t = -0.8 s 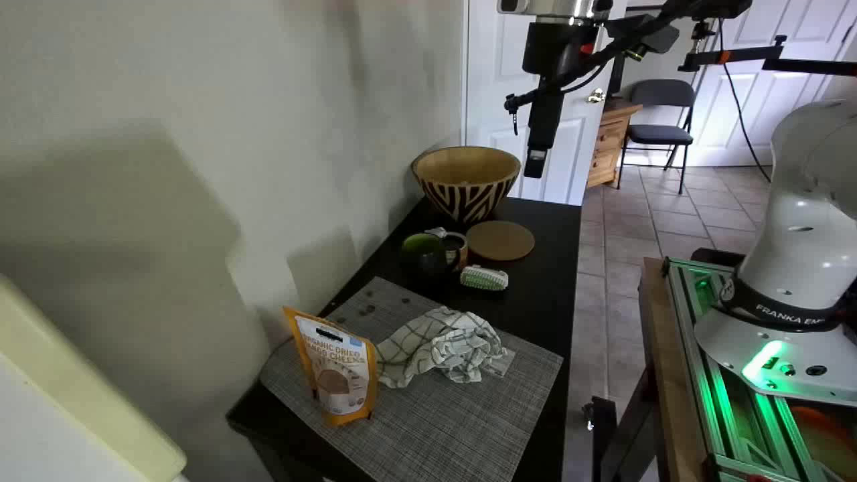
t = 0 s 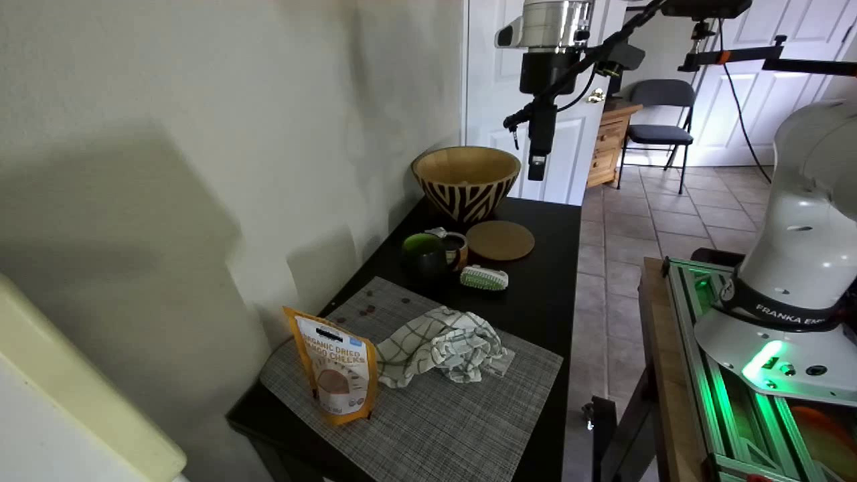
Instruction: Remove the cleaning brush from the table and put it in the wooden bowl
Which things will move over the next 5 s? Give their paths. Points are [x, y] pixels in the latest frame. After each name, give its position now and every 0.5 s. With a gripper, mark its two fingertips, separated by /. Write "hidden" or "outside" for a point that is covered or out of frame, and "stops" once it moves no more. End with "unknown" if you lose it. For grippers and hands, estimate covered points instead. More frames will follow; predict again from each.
gripper: [534, 165]/[536, 180] [540, 191]/[533, 211] [527, 193]/[516, 213] [511, 221]/[499, 235] [507, 244]/[495, 258] [500, 250]/[489, 267] [496, 253]/[487, 272] [496, 258]/[489, 275] [494, 259]/[489, 274] [490, 260]/[485, 276] [493, 267]/[490, 277]

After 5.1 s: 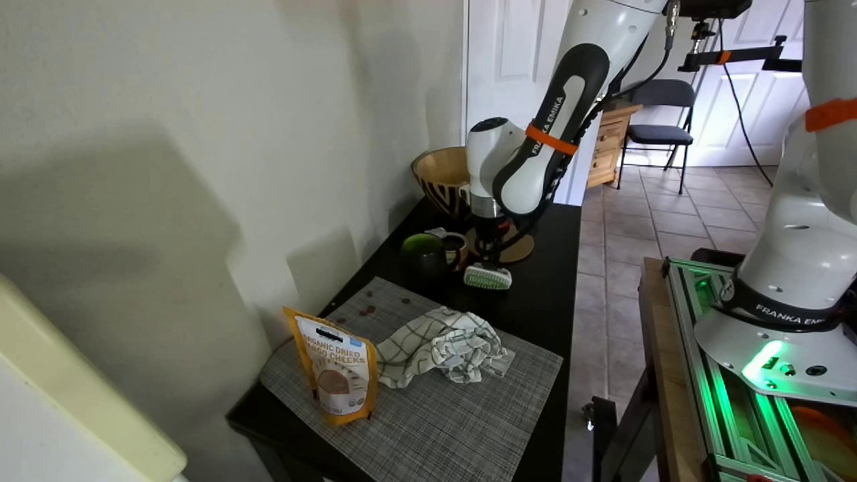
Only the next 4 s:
white and green cleaning brush: [487, 276] [484, 273] [488, 195] [490, 128] [474, 141] [463, 152] [462, 155] hidden hidden
gripper: [494, 270]/[492, 277] [489, 270]/[488, 274] [486, 210]/[484, 212] [499, 135]/[495, 135] [482, 143]/[477, 142] [476, 160]/[471, 160] [475, 162]/[470, 162] [480, 159]/[464, 160] [485, 137]/[460, 138]

